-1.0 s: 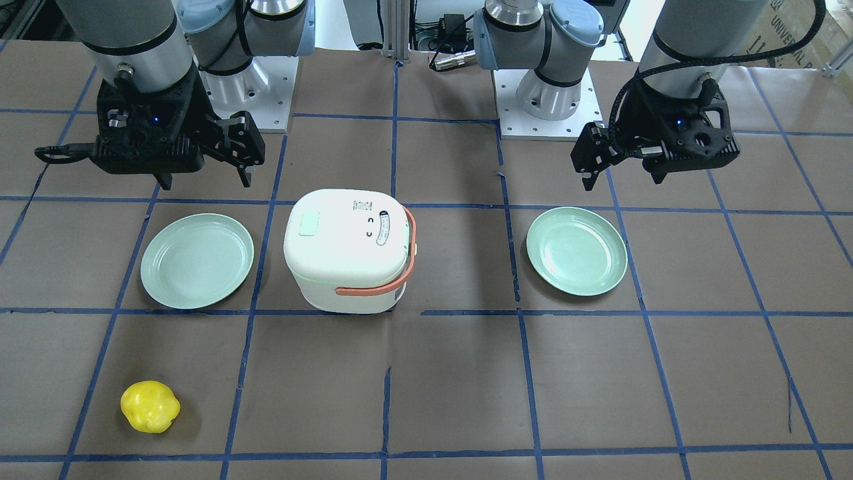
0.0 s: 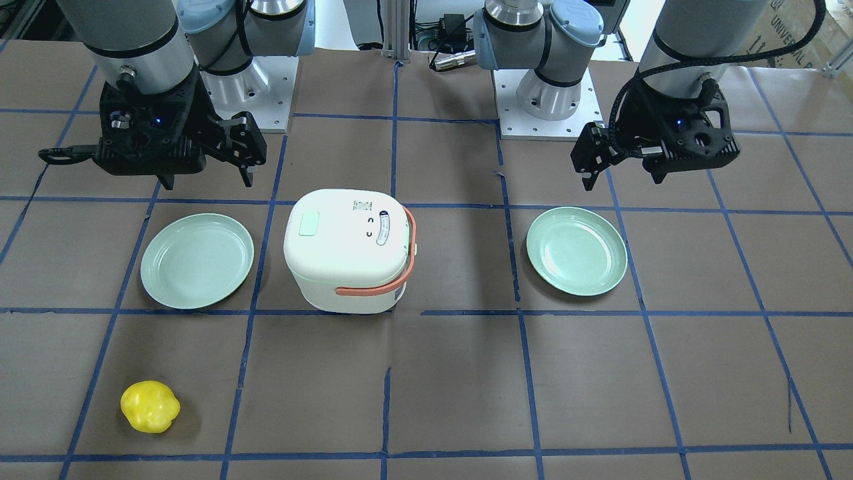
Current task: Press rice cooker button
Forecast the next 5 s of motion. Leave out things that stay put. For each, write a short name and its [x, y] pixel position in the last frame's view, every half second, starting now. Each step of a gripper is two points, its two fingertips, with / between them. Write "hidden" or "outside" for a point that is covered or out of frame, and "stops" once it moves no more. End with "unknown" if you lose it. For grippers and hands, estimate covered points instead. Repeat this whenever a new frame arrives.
robot's right gripper: [242, 176]/[168, 177] [244, 174]/[171, 175] [250, 171]/[187, 169] [272, 162]/[260, 162] [290, 190]/[290, 190] [299, 207]/[299, 207] [301, 218]/[301, 218] [303, 218]/[302, 218] stops

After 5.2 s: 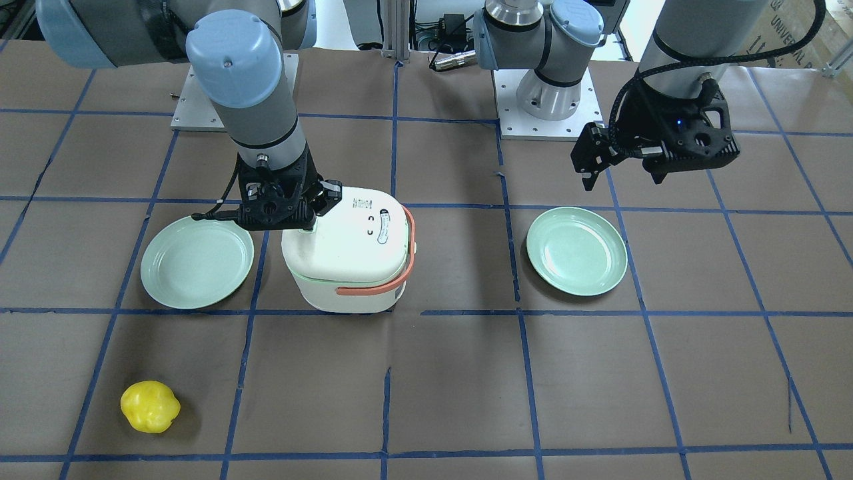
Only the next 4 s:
robot's right gripper: [304, 222]/[304, 222] [303, 201]/[271, 201] [255, 177]/[192, 175] [238, 170]/[167, 169] [233, 163]/[162, 162] stops

